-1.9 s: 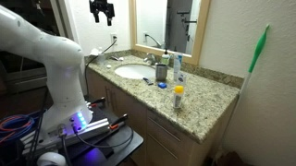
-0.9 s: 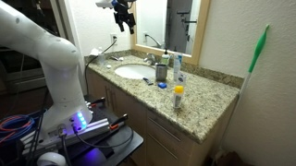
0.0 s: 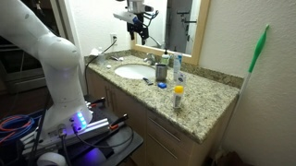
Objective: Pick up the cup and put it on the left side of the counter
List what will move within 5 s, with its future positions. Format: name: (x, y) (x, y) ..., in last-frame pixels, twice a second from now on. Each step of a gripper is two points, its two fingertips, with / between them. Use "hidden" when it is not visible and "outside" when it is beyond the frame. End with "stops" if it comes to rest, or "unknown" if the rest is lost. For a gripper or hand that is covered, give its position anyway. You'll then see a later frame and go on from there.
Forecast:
steel cup: (161, 72) (161, 72) (161, 72) (161, 72) (161, 72) (161, 72) (161, 72) (161, 72) (163, 70) (149, 49) (139, 40)
gripper: (144, 44)/(134, 40) (145, 45)/(135, 41) (152, 52)/(143, 49) (153, 53)/(144, 50) (157, 59)/(150, 55) (158, 61)/(151, 57) (161, 66)/(154, 62) (161, 69)/(157, 66) (160, 69)/(159, 69) (148, 48)/(147, 48) (137, 39)/(136, 39)

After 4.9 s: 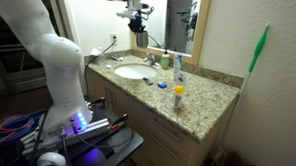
steel cup: (142, 39) (122, 43) (121, 43) (122, 43) (125, 47) (128, 50) (129, 51) (133, 52) (134, 54) stops
gripper: (139, 38)/(138, 38) (118, 42)/(117, 42) (119, 44)/(118, 44) (119, 42)/(118, 42) (122, 49)/(121, 49) (125, 48)/(125, 48) (127, 51)/(126, 51) (130, 52)/(130, 52) (132, 52)/(131, 52) (132, 54)/(131, 54) (131, 55)/(131, 55)

